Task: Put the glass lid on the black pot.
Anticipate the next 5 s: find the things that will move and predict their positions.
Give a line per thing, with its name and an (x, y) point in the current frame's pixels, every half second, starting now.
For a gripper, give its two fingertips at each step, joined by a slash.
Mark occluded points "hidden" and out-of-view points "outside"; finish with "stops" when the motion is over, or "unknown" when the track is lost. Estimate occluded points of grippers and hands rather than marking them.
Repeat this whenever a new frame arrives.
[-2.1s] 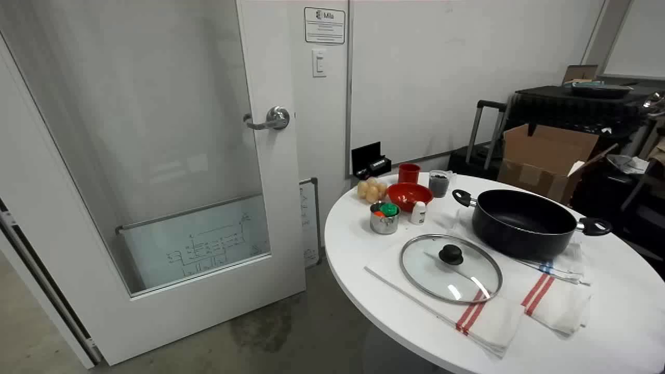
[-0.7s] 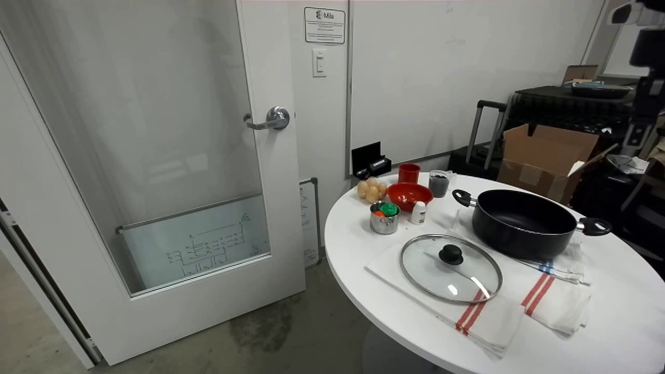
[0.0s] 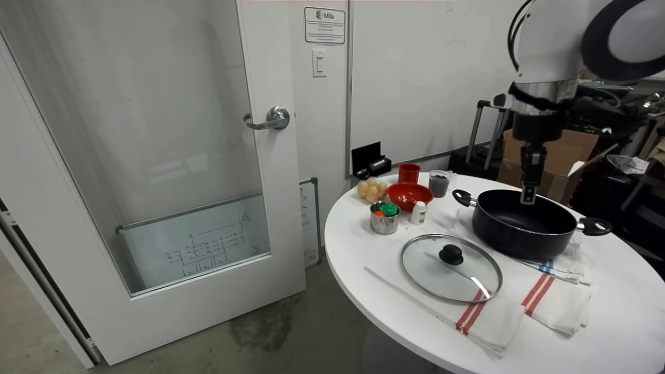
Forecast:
glass lid with black knob: (451, 267) (451, 267) (451, 267) (451, 267) (451, 267) (451, 267) (453, 252) (457, 230) (460, 208) (480, 195) (500, 192)
gripper: (525, 185)/(526, 202) (482, 215)/(482, 234) (460, 232)/(461, 252) (454, 240)/(456, 261) (452, 244)/(454, 262) (451, 247)/(452, 259) (448, 243)/(449, 255) (441, 217)/(441, 227) (456, 189)/(455, 198) (482, 174)/(480, 183) (504, 175)/(500, 181)

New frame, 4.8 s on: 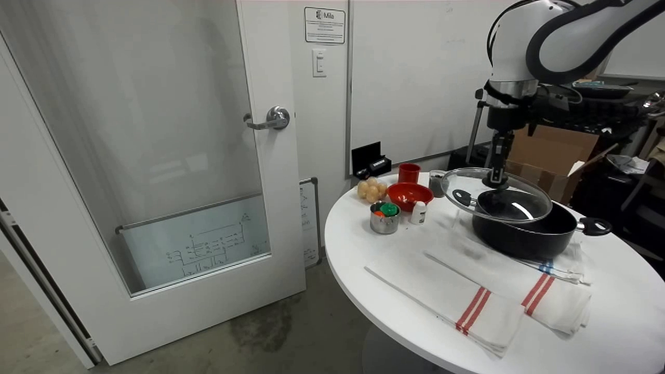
glass lid with black knob: (496, 193) (506, 191) (519, 191) (527, 193) (530, 198) (531, 202) (531, 206) stops
gripper: (498, 174)/(495, 181) (511, 174)/(506, 179) (524, 173)/(517, 178) (534, 176)/(527, 181) (535, 183)/(528, 187) (537, 187)/(530, 192) (537, 190)/(529, 195) stops

